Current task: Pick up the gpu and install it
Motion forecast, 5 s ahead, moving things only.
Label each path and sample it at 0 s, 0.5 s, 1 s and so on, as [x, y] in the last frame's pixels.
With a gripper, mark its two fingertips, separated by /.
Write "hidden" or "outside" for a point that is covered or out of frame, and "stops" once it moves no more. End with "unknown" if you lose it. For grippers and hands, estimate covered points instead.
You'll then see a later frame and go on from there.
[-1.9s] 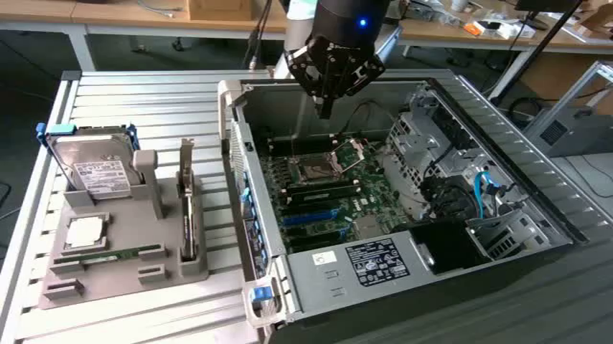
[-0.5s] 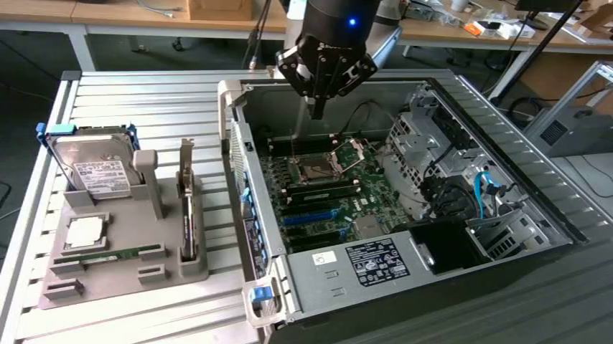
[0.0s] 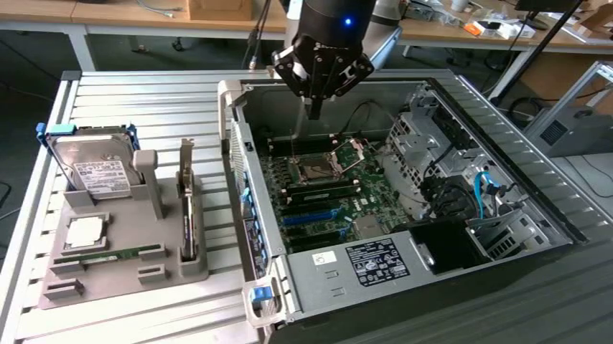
black two-finger gripper: [311, 118]/[316, 118] [310, 118]/[315, 118] [308, 118]/[313, 118] [307, 118]/[312, 118] [305, 118]/[309, 118] [301, 119]/[306, 119] [298, 119]/[303, 119] [296, 119]/[301, 119] [294, 119]/[299, 119] [291, 119]/[296, 119] [288, 119]/[293, 119]

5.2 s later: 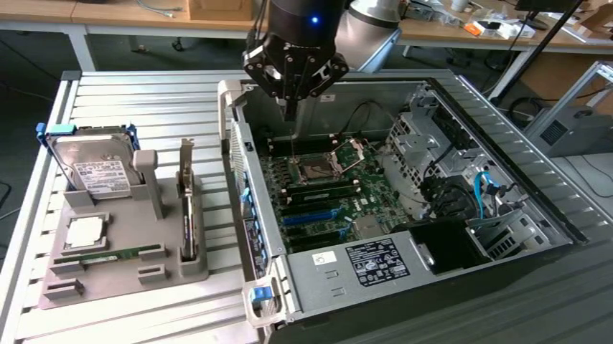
black two-finger gripper: [287, 119]/[292, 119] [285, 120]/[289, 120] [283, 120]/[287, 120] [280, 120]/[285, 120] [278, 120]/[283, 120] [275, 120]/[280, 120] [272, 120]/[278, 120] [269, 121]/[275, 121] [267, 121]/[273, 121] [264, 121]/[269, 121] [260, 121]/[266, 121]

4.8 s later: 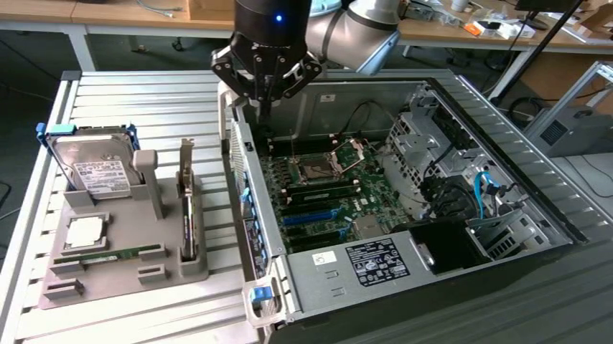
black two-finger gripper: [262, 121]/[267, 121] [259, 121]/[264, 121] [256, 121]/[262, 121] [254, 121]/[260, 121] [250, 122]/[256, 122] [247, 122]/[253, 122] [243, 122]/[249, 122] [240, 123]/[246, 123] [237, 123]/[244, 123] [234, 123]/[241, 123] [231, 123]/[238, 123]

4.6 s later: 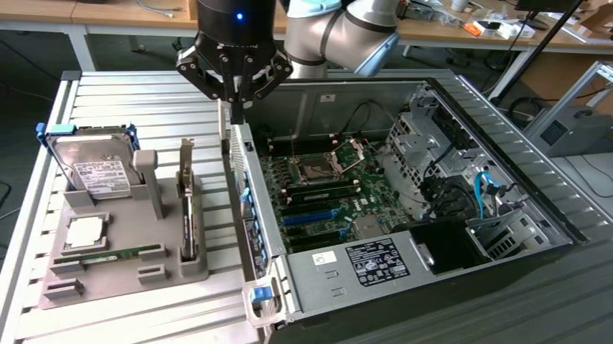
black two-finger gripper: [234, 123]/[240, 123] [230, 124]/[237, 124] [227, 124]/[233, 124] [223, 124]/[230, 124] [220, 124]/[226, 124] [217, 124]/[223, 124] [214, 124]/[220, 124] [210, 124]/[216, 124] [206, 125]/[213, 125] [203, 125]/[210, 125] [200, 125]/[207, 125]

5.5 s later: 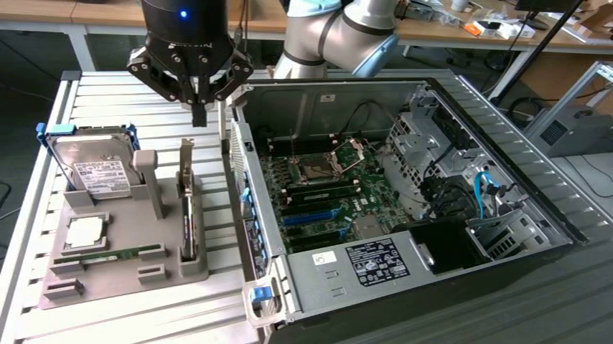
black two-finger gripper: [196, 125]/[203, 125] [192, 126]/[198, 126] [188, 126]/[195, 126] [183, 126]/[191, 126] [180, 127]/[187, 127] [176, 127]/[183, 127] [171, 127]/[179, 127] [167, 127]/[174, 127] [162, 127]/[170, 127] [158, 128]/[166, 128] [151, 128]/[159, 128]

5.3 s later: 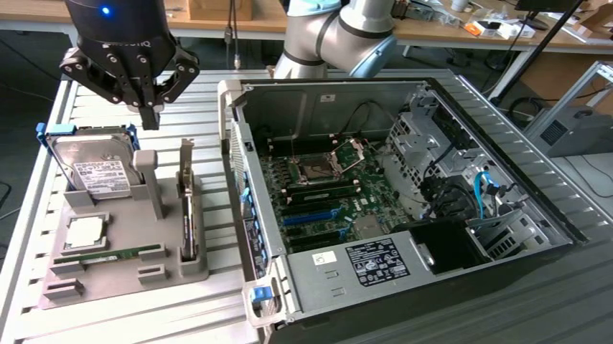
black two-finger gripper: [147, 128]/[155, 128] [146, 128]/[157, 128] [144, 129]/[159, 128] [142, 129]/[160, 128] [139, 129]/[163, 128] [135, 129]/[167, 128] [135, 130]/[167, 129] [135, 132]/[167, 131] [135, 135]/[167, 135] [136, 139]/[167, 138] [136, 142]/[168, 141]

